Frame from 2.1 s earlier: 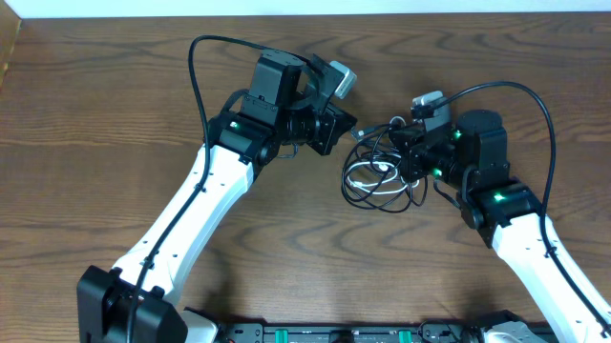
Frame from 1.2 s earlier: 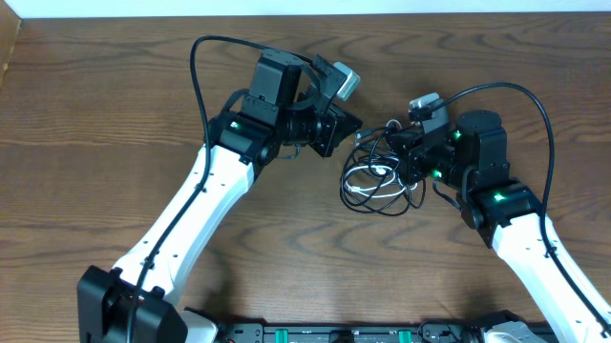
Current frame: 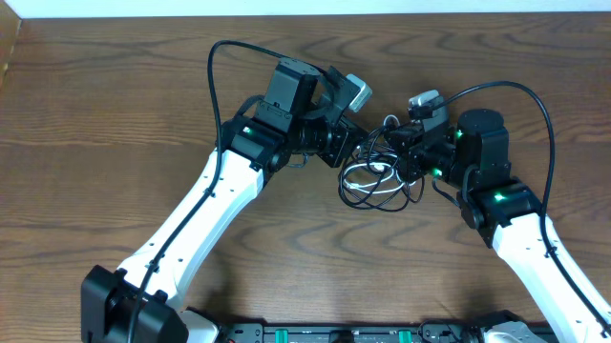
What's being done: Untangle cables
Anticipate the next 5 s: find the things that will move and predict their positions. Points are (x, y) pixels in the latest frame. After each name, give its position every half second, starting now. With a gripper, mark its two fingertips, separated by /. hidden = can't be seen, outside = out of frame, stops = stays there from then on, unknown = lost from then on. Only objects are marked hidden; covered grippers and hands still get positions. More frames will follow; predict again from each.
black cable: (379, 169) (382, 167) (385, 164) (387, 162) (390, 160) (388, 159) (374, 163) (346, 171) (335, 171) (332, 164) (338, 166)
white cable: (377, 171) (379, 169) (381, 168) (379, 167) (377, 165) (372, 167) (361, 173) (340, 180) (332, 173) (330, 169) (331, 173)
robot's left gripper: (368, 136)/(370, 137) (383, 145)/(385, 146) (387, 147)/(389, 148) (389, 143)/(391, 144) (388, 142)/(389, 144) (387, 144)/(389, 146) (379, 150)/(380, 151) (353, 150)/(355, 151) (350, 147)/(351, 148) (342, 141)/(343, 142) (353, 143)/(355, 144)
robot's right gripper: (386, 134)/(386, 134) (388, 132)/(388, 132) (384, 131)/(391, 127) (378, 133)/(410, 117) (375, 132)/(414, 113) (371, 134)/(405, 110) (369, 141)/(401, 115) (349, 176)/(370, 143) (354, 176)/(377, 146) (380, 166)/(413, 146) (378, 164)/(413, 150)

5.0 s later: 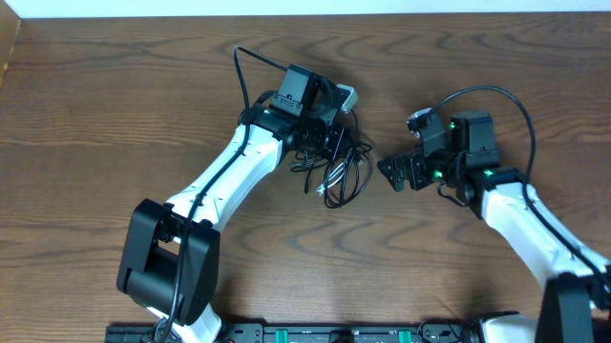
black cable: (338, 166) (338, 166) (337, 166) (337, 166) (339, 166) (340, 167) (340, 166) (341, 164) (348, 160) (384, 154) (386, 156)
white cable: (331, 173) (332, 173) (333, 172) (333, 172) (335, 172) (336, 171) (337, 171) (339, 169) (340, 167) (370, 148) (374, 147)
robot's left gripper: (353, 143)/(355, 144) (352, 143)/(353, 144) (346, 142)/(347, 143) (344, 143)/(346, 144) (344, 143)/(346, 144) (344, 143)/(346, 144) (344, 143)/(346, 144) (344, 143)/(346, 144) (340, 141)/(350, 145) (332, 138)/(358, 149) (333, 139)/(358, 149)
robot's right gripper: (378, 164)/(413, 150) (366, 169)/(396, 147) (358, 167)/(382, 141) (359, 159)/(381, 133) (360, 147)/(372, 132) (352, 153)/(362, 136) (348, 146)/(360, 125) (352, 144)/(352, 144) (374, 144)/(374, 144) (411, 148)/(411, 148) (415, 154)/(415, 154)

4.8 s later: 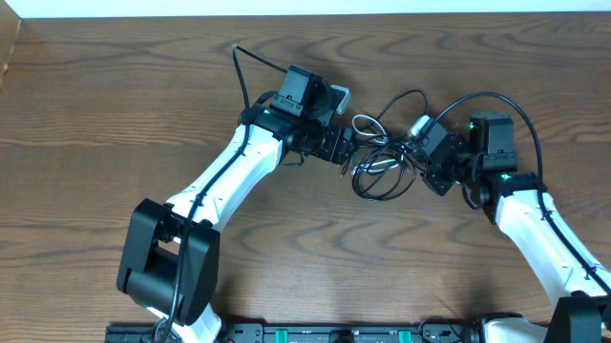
black cable: (385, 157) (387, 154) (386, 154) (382, 156) (381, 157) (380, 154) (372, 150) (384, 166) (389, 171) stops
white cable: (374, 147) (374, 147) (379, 152) (377, 157) (378, 159) (378, 156) (368, 153) (384, 166) (387, 179) stops
robot's left gripper: (332, 138)/(358, 149) (349, 146)/(368, 157) (369, 152)/(385, 171) (365, 150)/(380, 168) (372, 159)/(373, 160) (373, 158)/(374, 159) (358, 149)/(359, 150) (383, 164)/(384, 165) (391, 171)/(392, 172) (393, 172)/(393, 173) (395, 174)/(396, 175)
robot's right gripper: (414, 155)/(414, 155) (417, 143)/(417, 143) (407, 147)/(407, 147) (397, 152)/(397, 152) (410, 150)/(415, 145) (402, 149)/(436, 130) (386, 158)/(407, 130) (384, 174)/(401, 142) (394, 160)/(402, 148) (396, 155)/(401, 148) (400, 150)/(400, 150)

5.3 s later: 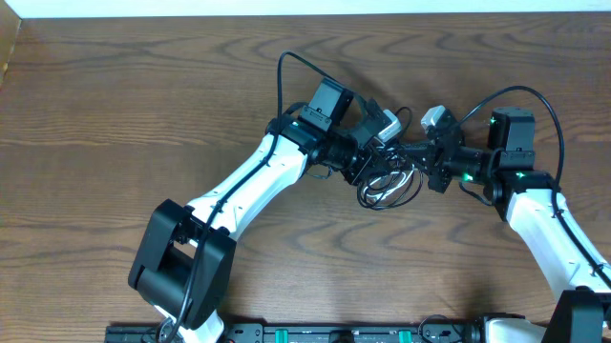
black cable: (389, 170) (358, 147) (330, 128) (353, 148) (366, 157) (377, 164) (375, 162) (380, 175) (382, 185) (381, 191) (382, 191)
white cable: (390, 179) (358, 148) (330, 128) (353, 154) (367, 157) (380, 161) (382, 162) (372, 180) (368, 189) stops
robot's left gripper: (391, 170)/(392, 172) (353, 142)/(355, 143) (321, 116)/(323, 116) (348, 153)/(349, 154) (358, 158)/(359, 159) (379, 176)/(379, 178) (353, 160)/(354, 162) (289, 129)/(308, 147) (313, 144)/(334, 167) (331, 153)/(348, 176) (340, 159)/(354, 181)
robot's right gripper: (400, 150)/(400, 150) (409, 159)/(409, 159) (406, 177)/(409, 174) (405, 159)/(421, 141) (400, 164)/(416, 136) (400, 152)/(402, 148) (420, 142)/(420, 142) (463, 135)/(463, 135) (466, 142)/(489, 134) (452, 145)/(480, 136) (415, 160)/(442, 132)

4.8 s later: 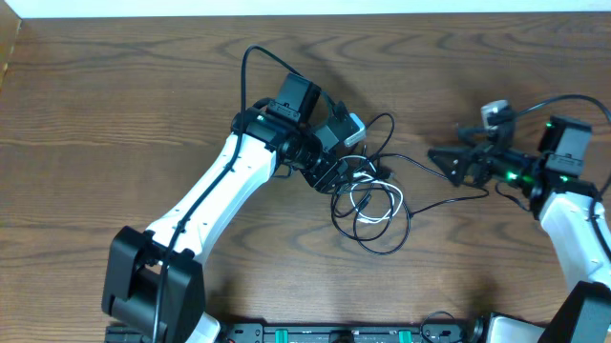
black cable: (382, 191) (382, 191) (382, 191) (382, 191) (382, 191) (383, 191) (386, 190) (389, 188) (394, 185) (409, 178) (414, 174)
white cable: (369, 190) (371, 190) (372, 190) (373, 191) (373, 191) (373, 191) (372, 191) (371, 191) (374, 187) (390, 167) (397, 159)
robot's left gripper: (338, 158)/(353, 180) (350, 161)/(360, 181) (349, 161)/(359, 181) (349, 161)/(359, 181) (349, 160)/(359, 180) (349, 160)/(359, 180) (350, 158)/(360, 178) (351, 156)/(361, 176) (351, 156)/(362, 175) (357, 159)/(367, 178) (378, 161)/(389, 197)
robot's right gripper: (429, 152)/(455, 134) (404, 166)/(430, 130) (397, 159)/(414, 123) (381, 154)/(391, 119) (383, 151)/(391, 118) (390, 138)/(399, 106) (375, 163)/(376, 140) (373, 151)/(373, 151) (431, 103)/(431, 103) (456, 99)/(456, 99) (447, 99)/(447, 99)

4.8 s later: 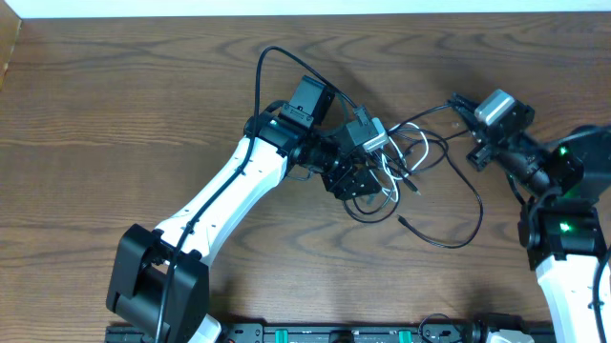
black cable: (414, 174) (413, 173) (412, 171) (401, 168) (347, 148) (305, 125) (346, 133) (376, 145) (386, 159) (393, 164) (399, 166)
white cable: (397, 159) (397, 158) (398, 155) (385, 155) (323, 141) (278, 120) (329, 127) (364, 138) (372, 150) (381, 150) (391, 147)
robot's left gripper: (371, 162)/(382, 191) (387, 146)/(397, 186) (384, 137)/(388, 143) (380, 137)/(381, 138) (314, 115)/(316, 116) (258, 98)/(260, 99) (327, 100)/(328, 101) (368, 117)/(368, 118) (380, 130)/(381, 131) (381, 140)/(381, 141) (400, 155)/(400, 156)
robot's right gripper: (449, 100)/(449, 100) (448, 97)/(448, 97) (448, 94)/(448, 94) (448, 96)/(448, 96) (481, 106)/(481, 106) (516, 111)/(516, 111) (460, 135)/(473, 120) (406, 166)/(424, 123) (395, 159)/(415, 118) (398, 138)/(422, 96) (410, 115)/(410, 114)

